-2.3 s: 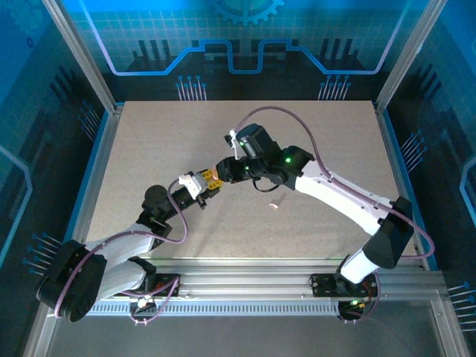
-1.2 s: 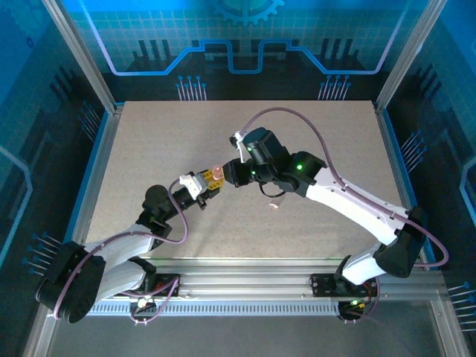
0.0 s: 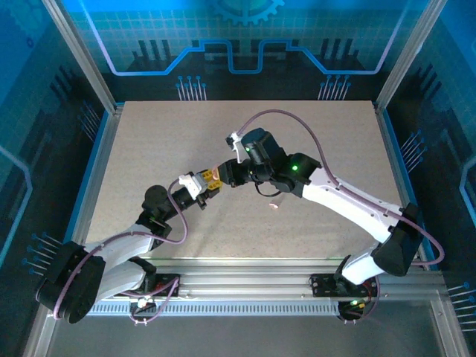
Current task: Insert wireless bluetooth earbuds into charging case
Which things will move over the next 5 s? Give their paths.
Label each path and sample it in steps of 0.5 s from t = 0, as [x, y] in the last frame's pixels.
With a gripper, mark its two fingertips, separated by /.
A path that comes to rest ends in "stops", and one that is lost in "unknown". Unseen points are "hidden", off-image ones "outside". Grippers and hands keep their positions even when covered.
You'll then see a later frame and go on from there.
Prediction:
robot's right gripper: [221, 169]/[224, 169] [221, 170]/[225, 169] [219, 171]/[226, 170] [218, 171]/[226, 169] [215, 169]/[222, 167] [237, 166]/[245, 166] [277, 204]/[285, 208] [273, 206]/[282, 211] [271, 202]/[279, 207] [268, 193]/[277, 197] [268, 183]/[279, 184]

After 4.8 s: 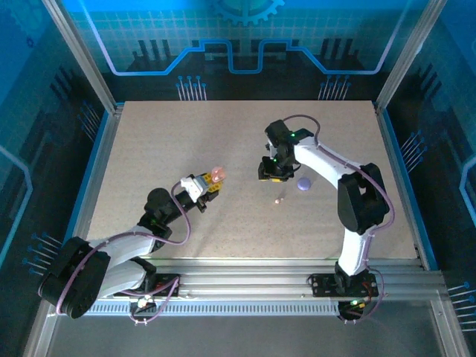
pink wireless earbud: [278, 201] [278, 201] [278, 201] [279, 202] [279, 203] [279, 203] [278, 199] [271, 188] [259, 175] hidden hidden
pink wireless earbud: [219, 178] [218, 178] [218, 178] [218, 178] [218, 178] [218, 178] [219, 179] [221, 180] [224, 176] [224, 173] [223, 169]
robot's left gripper: [218, 177]/[221, 181] [217, 177]/[221, 182] [217, 177]/[221, 182] [217, 177]/[221, 182] [217, 177]/[221, 182] [217, 177]/[221, 182] [217, 178]/[221, 182] [221, 180]/[224, 185] [225, 175]/[228, 179] [225, 173]/[228, 177] [224, 169]/[227, 173]
robot's right gripper: [264, 178]/[274, 180] [269, 187]/[280, 187] [271, 195]/[282, 196] [274, 200]/[283, 201] [274, 201]/[282, 201] [275, 202]/[282, 201] [276, 202]/[281, 201] [270, 181]/[275, 182] [246, 163]/[250, 163] [230, 152]/[235, 152] [229, 156]/[233, 157]

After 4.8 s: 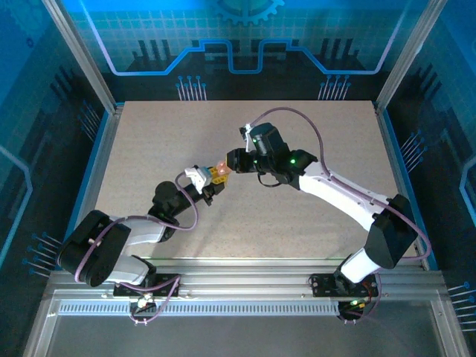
pink round charging case: [223, 168] [221, 165] [220, 164] [219, 163] [219, 162] [218, 162] [218, 161] [217, 160] stops
pink wireless earbud: [224, 170] [222, 168] [221, 166] [220, 166] [219, 165] [219, 164] [218, 163] [217, 162] stops
robot's left gripper: [224, 171]/[228, 175] [223, 168]/[226, 171] [222, 166]/[226, 170] [222, 165]/[225, 169] [221, 164]/[224, 168] [220, 164]/[224, 168] [220, 163]/[223, 167] stops
robot's right gripper: [230, 157]/[234, 158] [229, 156]/[233, 156] [226, 154]/[230, 154] [224, 155]/[228, 156] [224, 162]/[228, 162] [225, 160]/[229, 159] [225, 155]/[229, 154] [223, 150]/[227, 150] [221, 148]/[225, 147] [219, 151]/[223, 151] [220, 153]/[224, 153]

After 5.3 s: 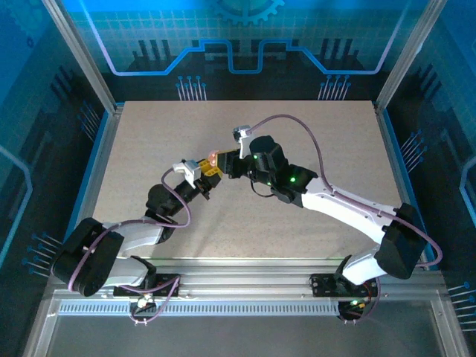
pink round charging case: [214, 158] [214, 158] [214, 158] [213, 157] [213, 157] [214, 158] [219, 162] [223, 165] [223, 165] [225, 167] [227, 170]
pink wireless earbud: [216, 157] [215, 158] [213, 158] [212, 157] [212, 157] [213, 157] [217, 161] [222, 164] [222, 165] hidden hidden
pink wireless earbud: [215, 161] [215, 160] [215, 160] [215, 159] [215, 159] [216, 160] [220, 164] [225, 167] [225, 167] hidden hidden
robot's left gripper: [217, 160]/[221, 164] [216, 159]/[221, 163] [216, 159]/[221, 163] [216, 159]/[220, 163] [216, 159]/[220, 163] [215, 159]/[220, 163] [220, 164]/[224, 169] [226, 167]/[229, 173] [227, 166]/[230, 172] [228, 166]/[231, 171] [230, 170]/[233, 176]
robot's right gripper: [219, 154]/[224, 153] [217, 163]/[225, 161] [219, 158]/[232, 155] [222, 158]/[236, 156] [222, 159]/[235, 158] [227, 155]/[239, 155] [235, 151]/[247, 149] [228, 154]/[236, 151] [223, 157]/[228, 155] [232, 161]/[237, 157] [239, 174]/[242, 160]

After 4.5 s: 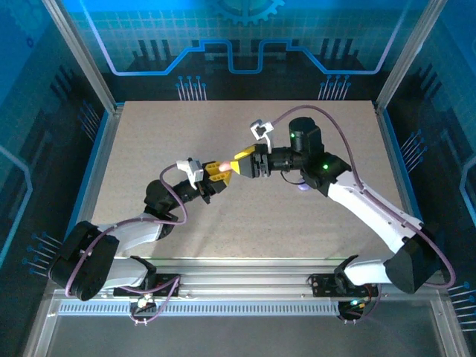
pink round charging case: [225, 167] [227, 170] [229, 173] [231, 172] [242, 169] [259, 174] [269, 183] [277, 182] stops
robot's left gripper: [228, 166]/[231, 172] [230, 170]/[233, 176] [231, 172]/[233, 178] [231, 173]/[234, 179] [222, 163]/[232, 183] [198, 161]/[217, 173] [176, 164]/[198, 168] [159, 168]/[183, 168] [147, 170]/[172, 168] stops
robot's right gripper: [232, 161]/[237, 157] [239, 174]/[241, 160] [233, 174]/[233, 163] [232, 172]/[231, 170] [247, 163]/[247, 162] [262, 171]/[263, 171] [271, 179]/[273, 178] [277, 180]/[284, 179] [283, 165]/[298, 161] [302, 176]/[327, 171] [305, 172]/[330, 168]

